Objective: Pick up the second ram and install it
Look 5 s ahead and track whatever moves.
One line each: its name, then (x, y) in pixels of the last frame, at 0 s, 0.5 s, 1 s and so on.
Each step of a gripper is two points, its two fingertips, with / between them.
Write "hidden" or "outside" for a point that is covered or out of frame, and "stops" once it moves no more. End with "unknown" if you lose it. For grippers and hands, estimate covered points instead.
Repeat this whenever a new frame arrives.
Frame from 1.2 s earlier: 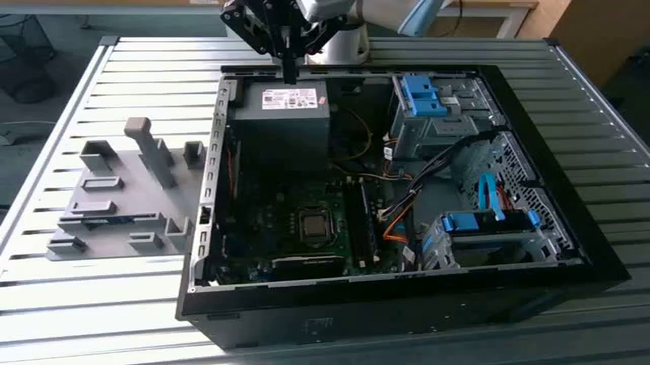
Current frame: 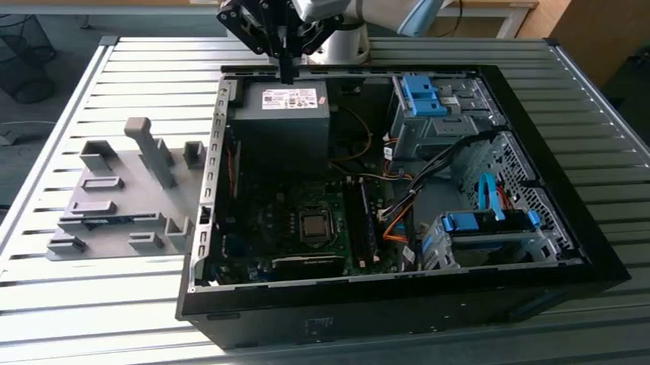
gripper: (288, 85)/(288, 85) (284, 85)/(284, 85) (278, 85)/(278, 85) (273, 86)/(272, 86) (269, 86)/(269, 86) (266, 86)/(265, 86) (263, 87)/(262, 87) (260, 87)/(260, 87) (258, 87)/(258, 87) stops

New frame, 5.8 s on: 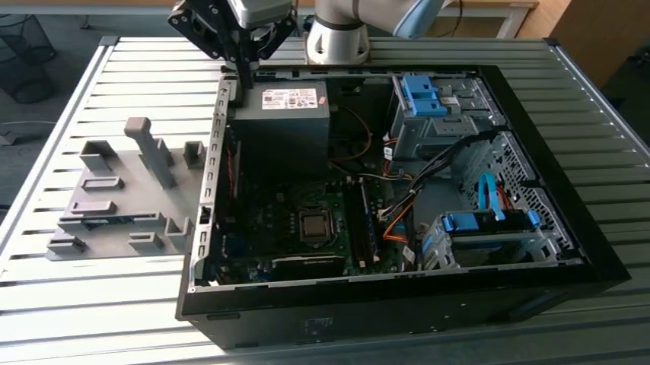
gripper: (250, 89)/(249, 89) (248, 89)/(248, 89) (246, 90)/(246, 89) (244, 90)/(244, 90) (242, 90)/(242, 90) (240, 91)/(240, 91) (238, 91)/(238, 91) (236, 91)/(236, 91) (233, 92)/(233, 92) (230, 92)/(230, 92) (227, 93)/(227, 93)

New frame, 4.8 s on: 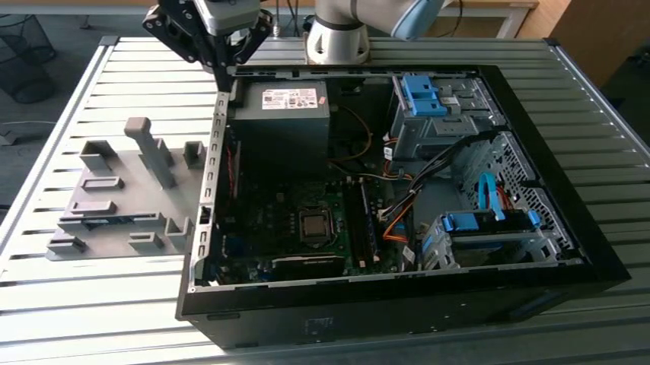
gripper: (229, 92)/(228, 92) (226, 93)/(225, 93) (223, 93)/(222, 93) (220, 93)/(220, 93) (217, 94)/(217, 94) (215, 94)/(214, 94) (213, 94)/(212, 94) (210, 95)/(209, 95) (206, 95)/(206, 95) (200, 96)/(200, 96) (195, 96)/(195, 96)

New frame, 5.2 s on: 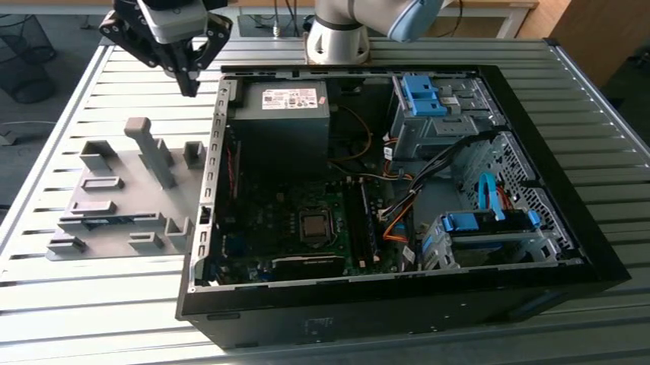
gripper: (194, 97)/(193, 97) (190, 97)/(189, 97) (186, 98)/(185, 97) (183, 98)/(182, 98) (180, 98)/(179, 98) (177, 99)/(176, 99) (174, 99)/(173, 99) (170, 99)/(170, 99) (166, 100)/(166, 100) (163, 100)/(162, 100) (160, 100)/(159, 100)

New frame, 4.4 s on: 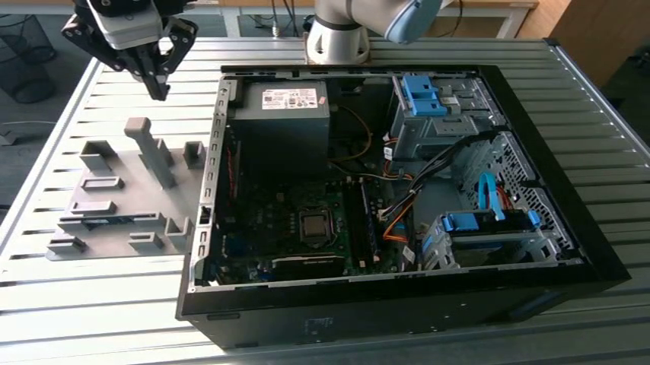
gripper: (164, 100)/(163, 100) (161, 100)/(160, 100) (157, 101)/(157, 101) (154, 101)/(154, 101) (151, 101)/(151, 101) (148, 102)/(147, 102) (145, 102)/(144, 102) (142, 102)/(142, 102) (139, 103)/(139, 103) (137, 103)/(136, 103) (134, 104)/(133, 104)

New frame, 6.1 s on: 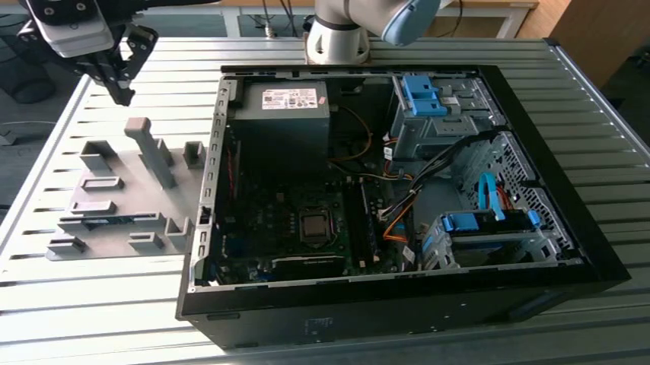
gripper: (128, 104)/(128, 104) (125, 105)/(125, 105) (123, 105)/(122, 105) (120, 105)/(120, 105) (117, 106)/(116, 106) (110, 106)/(110, 106) (99, 110)/(99, 110) (86, 112)/(86, 112) (79, 113)/(79, 113) stops

